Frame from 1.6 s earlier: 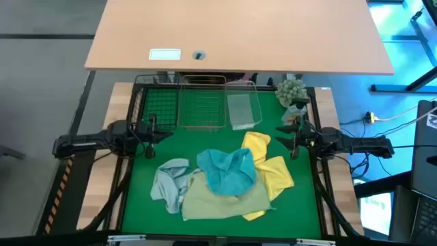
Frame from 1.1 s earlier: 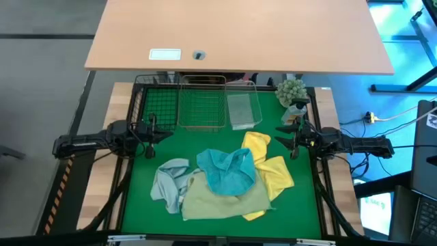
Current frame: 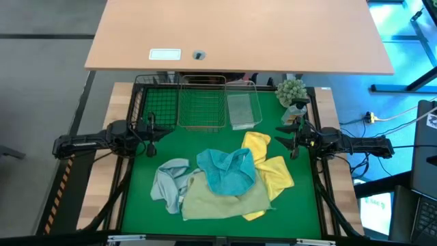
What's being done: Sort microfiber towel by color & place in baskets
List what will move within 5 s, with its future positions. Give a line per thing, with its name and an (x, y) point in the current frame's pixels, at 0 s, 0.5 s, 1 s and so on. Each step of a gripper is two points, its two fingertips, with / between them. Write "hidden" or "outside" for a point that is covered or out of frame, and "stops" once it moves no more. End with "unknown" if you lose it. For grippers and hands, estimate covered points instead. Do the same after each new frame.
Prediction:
light blue towel: (173, 184) (173, 184) (173, 184) (173, 184) (173, 184) (173, 184) (173, 184) (175, 184) (182, 174) (194, 134) (196, 98)
robot's left gripper: (173, 130)/(173, 131) (172, 125)/(173, 128) (171, 123)/(172, 130) (173, 133)/(173, 141) (178, 151)/(177, 158) (182, 153)/(181, 160) (185, 158)/(184, 165) (186, 165)/(186, 165) (202, 154)/(202, 154) (206, 108)/(206, 108) (193, 59)/(193, 59)

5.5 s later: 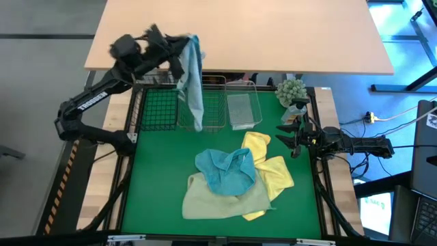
light blue towel: (192, 82) (208, 104) (205, 110) (202, 113) stops
robot's left gripper: (192, 38)/(192, 38) (212, 81)/(212, 81) (202, 101)/(202, 101) (201, 96)/(202, 101) (202, 91)/(204, 97) (211, 108)/(211, 115) (214, 132)/(213, 139) (214, 141)/(213, 148) stops
robot's right gripper: (276, 135)/(277, 127) (275, 136)/(276, 128) (275, 136)/(276, 128) (275, 136)/(276, 128) (276, 134)/(277, 126) (267, 136)/(268, 128) (262, 143)/(264, 135) (262, 149)/(264, 141) (261, 150)/(262, 148) (262, 150)/(262, 150) (263, 140)/(263, 140)

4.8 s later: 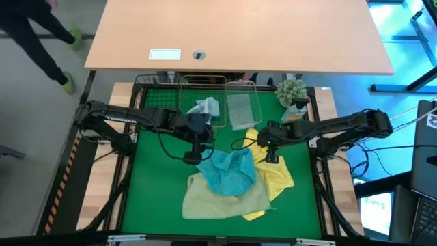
small yellow towel: (255, 146) (253, 135) (251, 110) (247, 99) (245, 104) (244, 108) stops
robot's left gripper: (214, 141)/(213, 149) (214, 141)/(213, 149) (214, 141)/(213, 149) (214, 141)/(213, 149) (214, 141)/(213, 149) (214, 141)/(213, 148) (214, 141)/(213, 148) (220, 142)/(219, 149) (224, 153)/(222, 160) (225, 159)/(223, 165) (225, 160)/(223, 166)
robot's right gripper: (262, 144)/(262, 144) (261, 127)/(261, 127) (260, 100)/(260, 100) (257, 92)/(257, 92) (252, 99)/(252, 98) (254, 104)/(254, 103) (250, 103)/(252, 95) (249, 102)/(252, 94) (249, 102)/(252, 94) (244, 110)/(247, 101) (244, 123)/(245, 113)

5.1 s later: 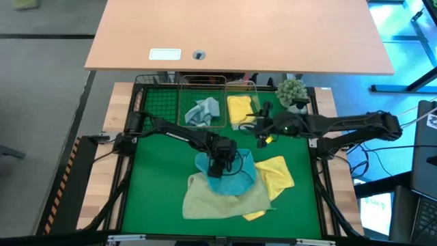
teal towel: (227, 171) (228, 170) (230, 166) (225, 133) (212, 100) (203, 96) (200, 108) stops
robot's left gripper: (224, 161)/(223, 166) (224, 162)/(224, 162) (227, 151)/(227, 151) (223, 123)/(223, 123) (204, 83)/(204, 83) (199, 84)/(199, 84) (204, 100)/(204, 100) (203, 101)/(204, 102) (201, 94)/(204, 99) (215, 110)/(217, 116) (215, 151)/(214, 159)
robot's right gripper: (245, 126)/(247, 115) (256, 140)/(258, 130) (262, 143)/(264, 133) (262, 145)/(263, 135) stops

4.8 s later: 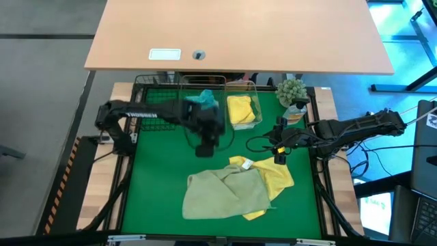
pale green towel: (225, 194) (225, 194) (225, 194) (225, 194) (224, 194) (224, 191) (222, 172) (201, 125) (174, 88) (155, 86) (154, 95)
robot's left gripper: (217, 136)/(217, 144) (215, 163)/(214, 171) (208, 171)/(209, 177) (204, 174)/(204, 180) (199, 174)/(200, 179) (202, 175)/(202, 175) (208, 158)/(208, 158) (192, 102)/(192, 102) (157, 63)/(157, 63) (133, 60)/(133, 60) (150, 88)/(150, 88)

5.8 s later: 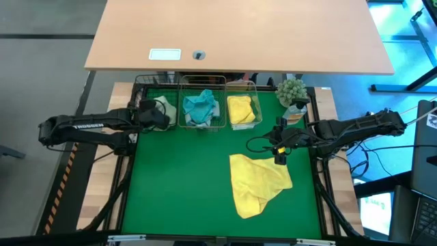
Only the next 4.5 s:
robot's left gripper: (156, 108)/(156, 108) (153, 103)/(158, 105) (149, 99)/(157, 102) (156, 87)/(163, 89) (189, 98)/(194, 104) (211, 115)/(214, 123) (214, 122)/(216, 131) stops
robot's right gripper: (262, 147)/(263, 137) (262, 147)/(263, 137) (262, 147)/(263, 137) (262, 147)/(263, 137) (263, 154)/(263, 144) (264, 160)/(264, 151) (262, 169)/(261, 160) stops

